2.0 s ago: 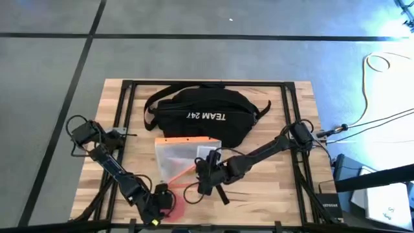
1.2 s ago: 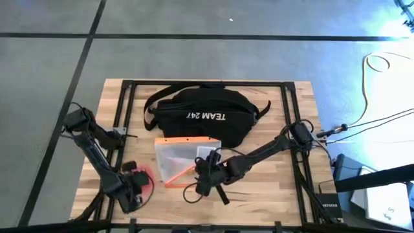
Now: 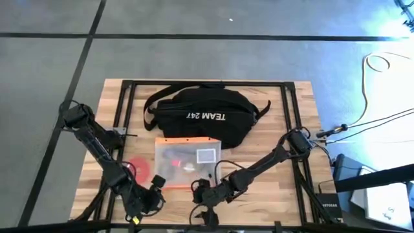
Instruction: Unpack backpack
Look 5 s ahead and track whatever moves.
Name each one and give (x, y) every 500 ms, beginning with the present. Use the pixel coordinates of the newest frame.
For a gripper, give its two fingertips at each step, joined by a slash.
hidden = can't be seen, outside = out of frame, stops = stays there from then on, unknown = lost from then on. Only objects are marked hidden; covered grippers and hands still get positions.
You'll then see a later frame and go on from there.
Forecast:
translucent pouch with orange trim: (188, 162) (188, 162) (187, 159) (185, 157) (185, 154) (185, 153) (185, 153) (184, 153) stops
left gripper: (155, 184)/(162, 189) (166, 177)/(173, 183) (169, 173)/(176, 179) (170, 167)/(178, 172) (168, 161)/(177, 166) (170, 165)/(180, 170) (172, 164)/(181, 169) (172, 159)/(182, 164) (173, 154)/(181, 159) stops
right gripper: (194, 185)/(206, 181) (195, 176)/(208, 172) (192, 169)/(204, 164) (188, 163)/(199, 159) (187, 159)/(197, 154) (187, 158)/(197, 154) (186, 154)/(195, 151) (185, 156)/(194, 153) (188, 167)/(195, 164) (189, 168)/(194, 165) (188, 158)/(192, 155)

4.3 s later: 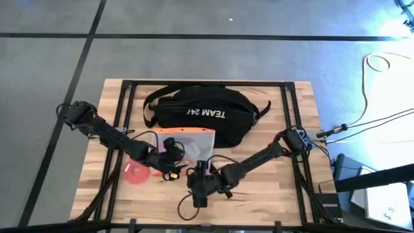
translucent pouch with orange trim: (183, 152) (184, 150) (184, 149) (184, 148) (180, 147) (180, 146) stops
left gripper: (173, 151)/(180, 156) (173, 150)/(180, 155) (172, 155)/(180, 161) (169, 163)/(178, 171) (171, 161)/(179, 168) (171, 155)/(180, 161) (171, 152)/(180, 158) (173, 156)/(181, 162) (175, 155)/(182, 161) (174, 155)/(179, 159) (173, 152)/(176, 155)
right gripper: (190, 173)/(195, 170) (188, 161)/(192, 158) (189, 155)/(192, 153) (188, 151)/(191, 150) (184, 148)/(186, 146) stops

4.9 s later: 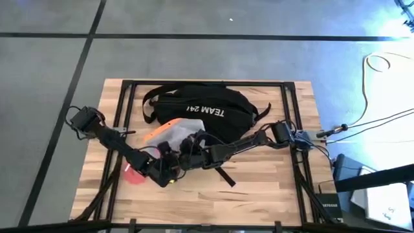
small white and amber item: hidden hidden (179, 148) (179, 142) (178, 138) (177, 138) (177, 138) (177, 139) (177, 146) (188, 157) (216, 165)
left gripper: (173, 153)/(177, 155) (173, 150)/(176, 152) (173, 146)/(175, 148) (171, 140)/(173, 142) stops
right gripper: (181, 145)/(184, 143) (184, 153)/(191, 150) (188, 161)/(197, 157) (178, 147)/(190, 140) (172, 141)/(186, 135) (170, 140)/(182, 135) (173, 140)/(181, 136) (173, 141)/(181, 137) (174, 148)/(183, 143) (184, 162)/(193, 154) (211, 167)/(220, 160)

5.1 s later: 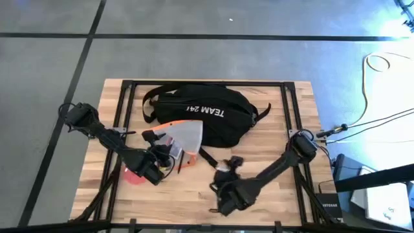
small white and amber item: (222, 166) (237, 160) (252, 154) (255, 150) (254, 148) (255, 148) (256, 148) hidden (256, 148) stops
right gripper: (217, 168)/(226, 161) (232, 162)/(242, 155) (247, 155)/(258, 149) (249, 151)/(261, 145) (246, 148)/(259, 141) (225, 154)/(238, 144) (191, 164)/(202, 151) (179, 161)/(184, 149) (174, 159)/(179, 146) (174, 158)/(179, 148) (175, 155)/(179, 151)

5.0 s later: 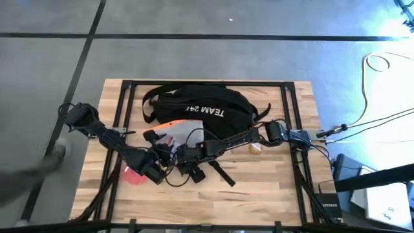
black pen: hidden hidden hidden hidden hidden hidden hidden hidden (248, 168) (255, 164) (260, 160)
right gripper: (175, 155)/(179, 151) (176, 155)/(178, 153) (175, 162)/(177, 159) (176, 165)/(178, 162) (180, 174)/(182, 172) (192, 182)/(194, 180) (208, 182)/(210, 180) (224, 175)/(226, 172) (239, 168)/(241, 165) (250, 163)/(252, 160) (256, 159)/(257, 157)

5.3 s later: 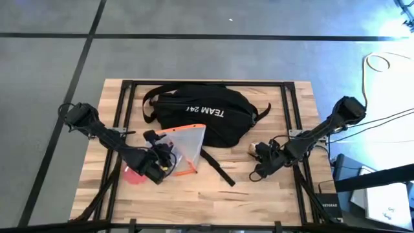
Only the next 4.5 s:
right gripper: (256, 159)/(257, 156) (255, 160)/(258, 155) (253, 161)/(257, 152) (240, 162)/(242, 151) (213, 163)/(213, 153) (192, 160)/(194, 149) (171, 157)/(175, 146) (174, 156)/(177, 148) (176, 162)/(179, 155) (180, 169)/(183, 163)

